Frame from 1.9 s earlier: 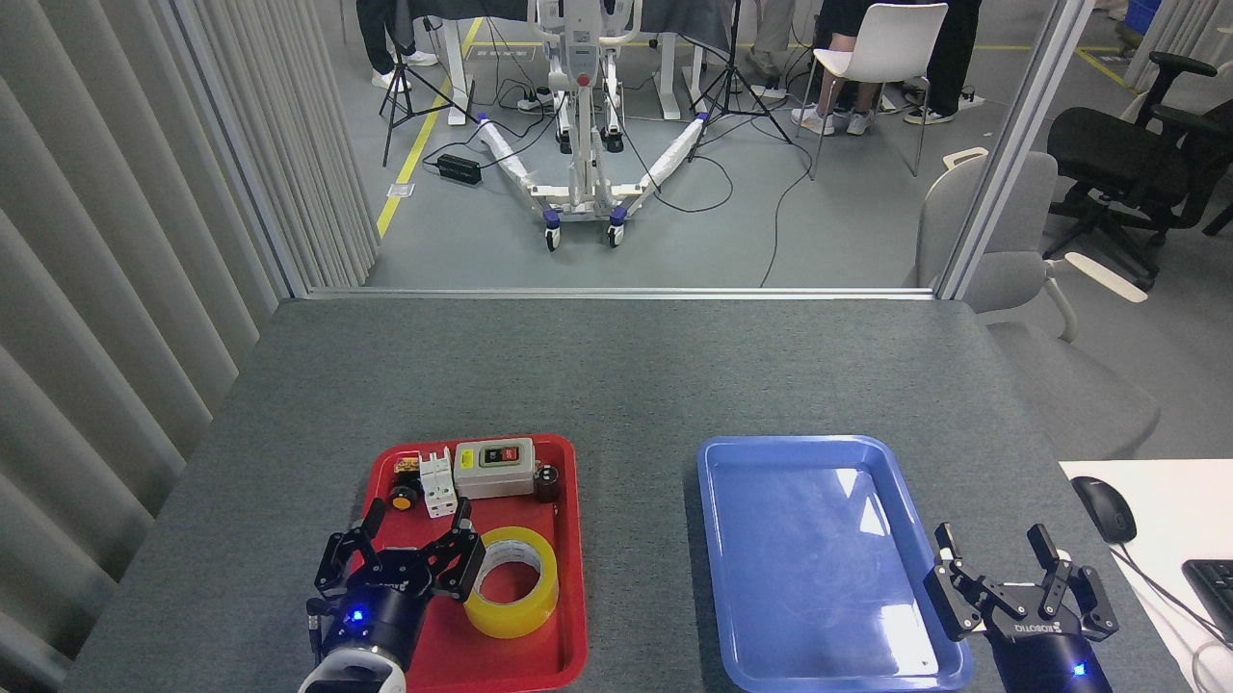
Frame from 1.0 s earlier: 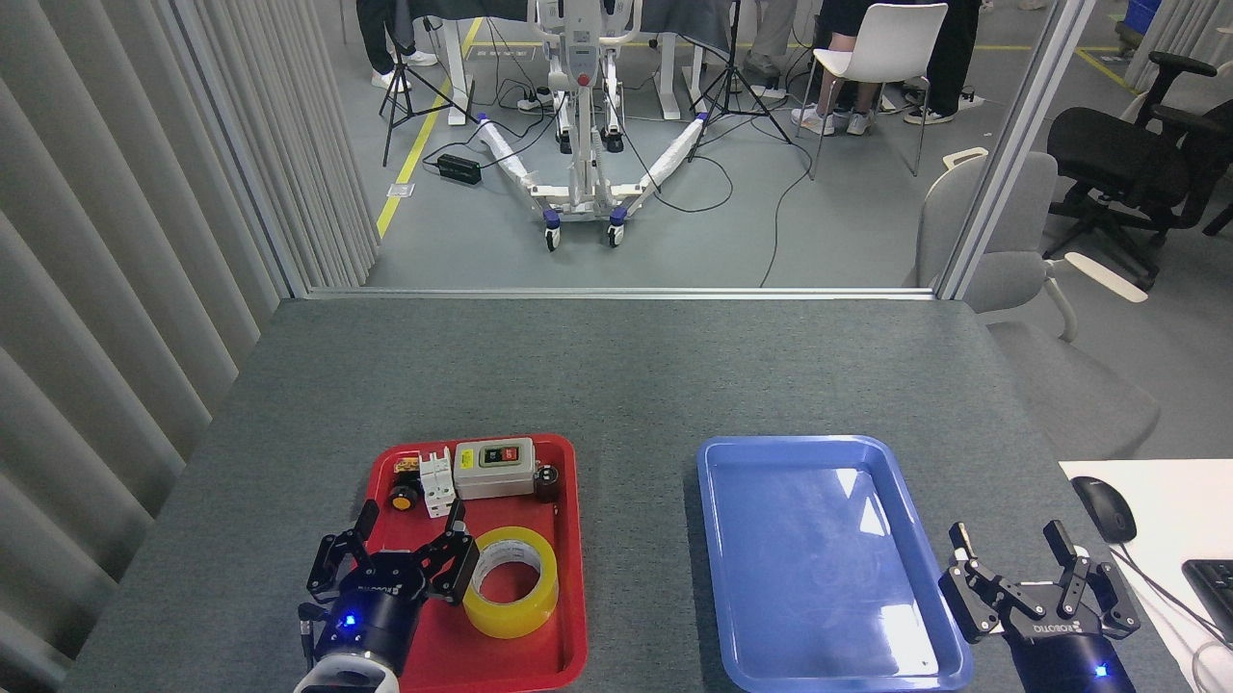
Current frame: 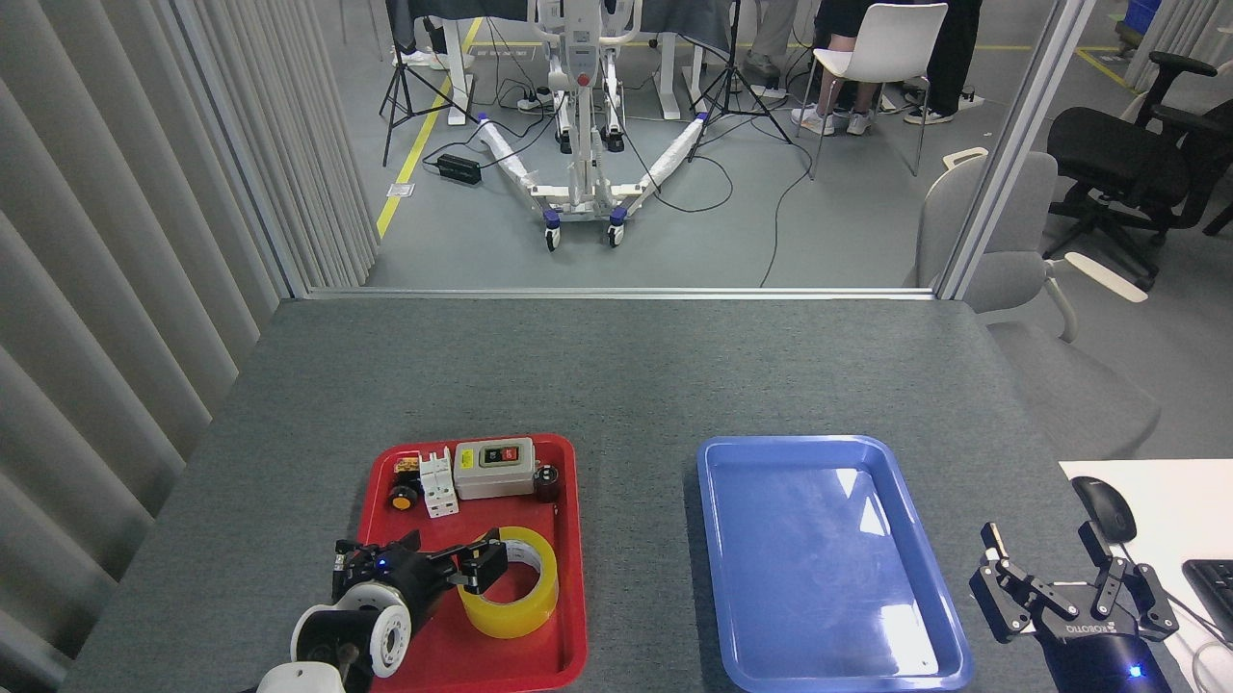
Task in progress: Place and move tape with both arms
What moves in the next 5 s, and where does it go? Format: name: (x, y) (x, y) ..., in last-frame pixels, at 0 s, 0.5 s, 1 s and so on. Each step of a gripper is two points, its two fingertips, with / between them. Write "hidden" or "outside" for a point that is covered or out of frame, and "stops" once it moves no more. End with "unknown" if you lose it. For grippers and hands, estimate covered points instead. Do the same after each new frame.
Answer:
yellow tape roll: (511, 581) (511, 581) (508, 583) (499, 587) (507, 537) (557, 515) (613, 537) (665, 582) (691, 631) stops
robot's left gripper: (424, 534)/(497, 534) (429, 559)/(501, 559) (430, 587)/(503, 583) (425, 577)/(470, 584) (472, 535)/(472, 535) (556, 501)/(556, 501) (626, 543)/(626, 543) (685, 596)/(685, 596) (706, 633)/(706, 633) stops
robot's right gripper: (1086, 526)/(992, 529) (1085, 532)/(991, 534) (1086, 532)/(992, 535) (1091, 532)/(996, 535) (1096, 534)/(1001, 535) (1104, 528)/(1008, 529) (1037, 493)/(952, 515) (909, 506)/(863, 573) (836, 505)/(808, 598) (756, 546)/(737, 647) (703, 516)/(679, 607)

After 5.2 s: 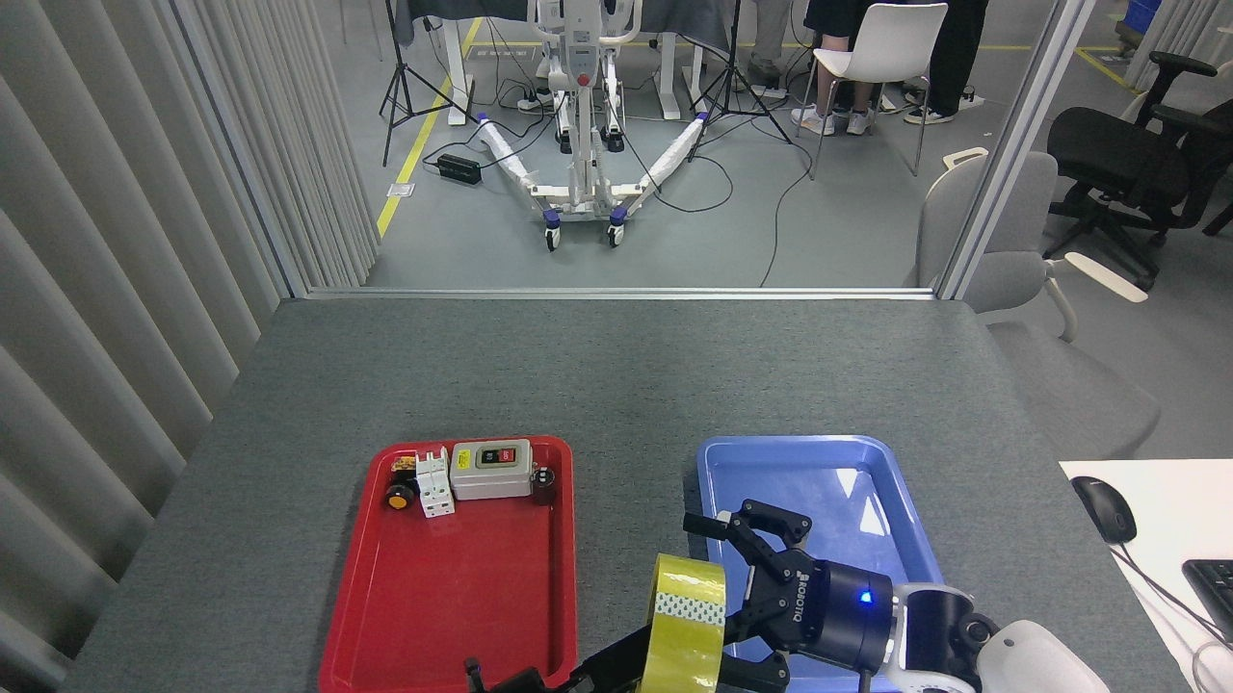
yellow tape roll: (684, 628) (672, 625) (660, 622) (650, 625) (636, 624) (651, 606) (694, 568) (885, 448) (926, 510) (880, 521) (825, 535)
robot's left gripper: (697, 629)/(697, 629) (682, 621)/(682, 621) (673, 618)/(673, 618) (661, 615)/(661, 615) (620, 619)/(628, 598) (576, 605)/(582, 587) (421, 529)/(471, 516) (383, 555)/(469, 544) (374, 542)/(460, 540) (305, 546)/(392, 546) (336, 549)/(417, 562)
robot's right gripper: (683, 527)/(660, 616) (653, 551)/(641, 598) (646, 555)/(637, 596) (638, 560)/(631, 589) (633, 563)/(626, 590) (631, 564)/(624, 591) (698, 496)/(689, 516) (922, 431)/(907, 434) (966, 509)/(952, 509) (904, 532)/(894, 530) (852, 543)/(845, 541)

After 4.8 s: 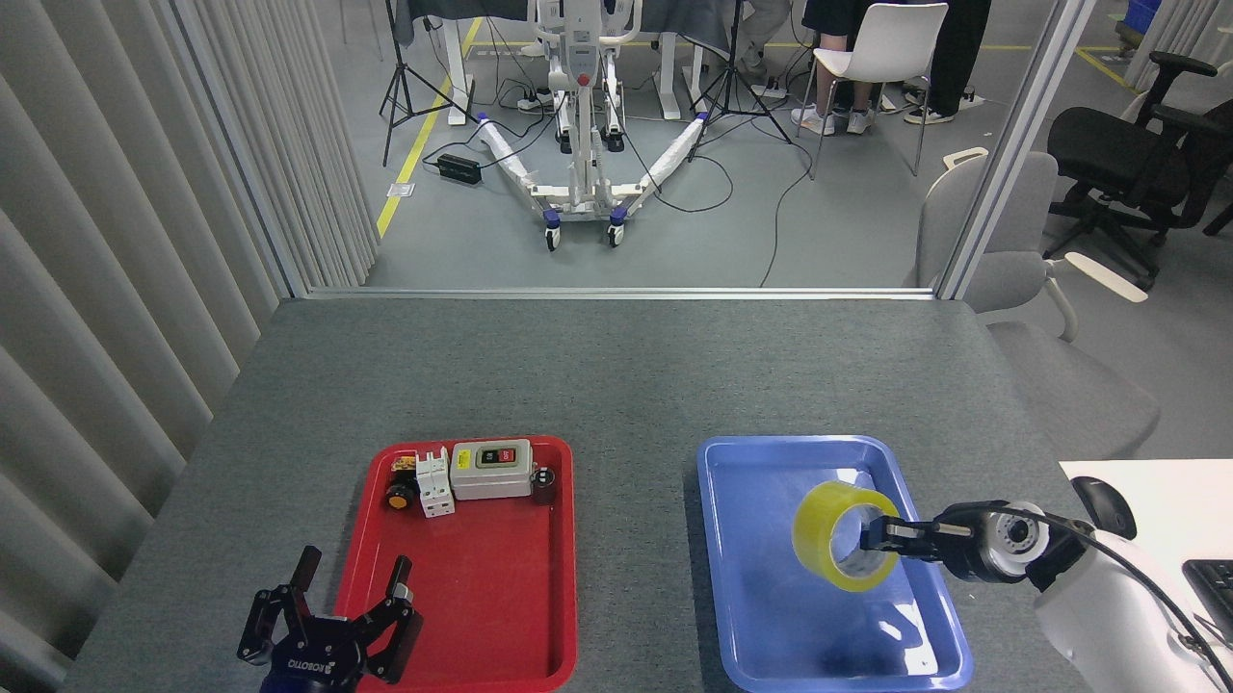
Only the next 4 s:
yellow tape roll: (846, 535) (805, 535) stops
robot's left gripper: (319, 543)/(404, 552) (343, 561)/(423, 574) (311, 554)/(392, 559) (256, 546)/(345, 540) (271, 567)/(358, 561) (279, 573)/(366, 567) stops
robot's right gripper: (876, 543)/(870, 542) (832, 548)/(822, 545) (845, 545)/(827, 540) (849, 546)/(820, 538) (853, 546)/(818, 536) (877, 516)/(834, 506) (989, 437)/(931, 441) (1077, 562)/(981, 564) (1058, 581)/(965, 592)

